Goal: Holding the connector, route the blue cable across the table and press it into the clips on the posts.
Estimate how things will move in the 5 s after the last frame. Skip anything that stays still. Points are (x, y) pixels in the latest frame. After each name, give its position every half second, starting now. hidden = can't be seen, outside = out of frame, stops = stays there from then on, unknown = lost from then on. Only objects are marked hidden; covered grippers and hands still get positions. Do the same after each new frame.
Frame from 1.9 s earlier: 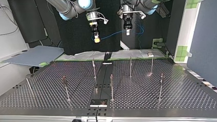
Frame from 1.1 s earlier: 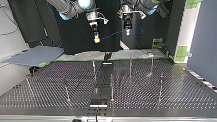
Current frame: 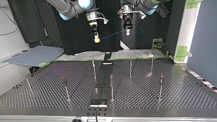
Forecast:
blue cable with connector: (133, 32) (134, 32) (133, 32) (133, 32) (134, 32) (134, 32) (133, 32) (133, 31) (133, 31) (133, 33) (133, 37)
robot's left gripper: (128, 35) (128, 35) (128, 35) (128, 35) (128, 35) (128, 35) (128, 34) (128, 34) (128, 34) (128, 34) (128, 41)
robot's right gripper: (98, 40) (98, 40) (98, 40) (98, 40) (98, 40) (98, 40) (98, 40) (98, 40) (97, 39) (96, 37) (103, 46)

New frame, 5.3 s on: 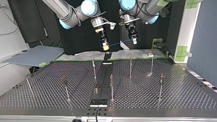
blue cable with connector: (134, 40) (137, 44) (140, 48) (144, 52) (148, 57) (153, 64) (154, 69) (154, 72) (154, 74) (154, 76) (154, 79)
robot's left gripper: (135, 44) (148, 47) (155, 52) (158, 58) (164, 64) (173, 71) (174, 77) (177, 81) (177, 85) (176, 87) (173, 84)
robot's right gripper: (107, 47) (111, 50) (117, 54) (121, 58) (125, 66) (126, 68) (128, 73) (129, 73) (129, 79) (126, 82) (126, 81)

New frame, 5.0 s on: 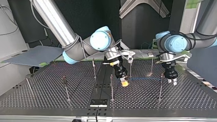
blue cable with connector: (154, 79) (155, 77) (156, 76) (156, 75) (156, 75) (156, 75) (156, 75) (156, 74) (156, 73) (156, 71) (156, 68)
robot's left gripper: (173, 84) (175, 79) (169, 68) (164, 65) (155, 67) (152, 72) (153, 79) (152, 81) (152, 80) (149, 73) (145, 63)
robot's right gripper: (126, 81) (125, 80) (124, 78) (123, 78) (123, 78) (123, 78) (123, 78) (123, 78) (123, 78) (122, 75) (120, 66)

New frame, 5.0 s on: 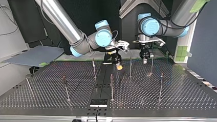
blue cable with connector: (156, 68) (156, 67) (154, 69) (153, 70) (152, 72) (152, 73) (152, 74) stops
robot's left gripper: (145, 63) (142, 60) (141, 60) (139, 62) (140, 69) (141, 71) (142, 68) (140, 61) (136, 56) (127, 52) (123, 56)
robot's right gripper: (120, 66) (118, 60) (114, 58) (113, 59) (109, 63) (106, 65) (106, 65) (106, 66) (106, 65) (104, 65) (104, 65)

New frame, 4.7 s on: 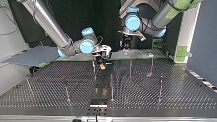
blue cable with connector: (151, 74) (151, 74) (151, 74) (150, 73) (148, 72) (145, 71) (143, 70) (142, 70) (142, 71) (141, 72) (140, 72)
robot's left gripper: (125, 53) (122, 58) (120, 63) (121, 62) (120, 63) (121, 67) (121, 70) (122, 72) (123, 75) (124, 79) (126, 84)
robot's right gripper: (104, 65) (104, 65) (104, 66) (103, 66) (103, 66) (99, 70) (95, 71) (92, 73) (91, 74) (91, 76) (88, 79)

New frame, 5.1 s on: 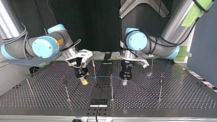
blue cable with connector: (140, 72) (139, 72) (138, 71) (138, 70) (139, 68) stops
robot's left gripper: (125, 85) (124, 89) (124, 88) (121, 80) (120, 71) (114, 65) (102, 68) (101, 73) (100, 83) (98, 86) (98, 85)
robot's right gripper: (87, 79) (83, 81) (81, 83) (79, 83) (78, 84) (76, 84) stops

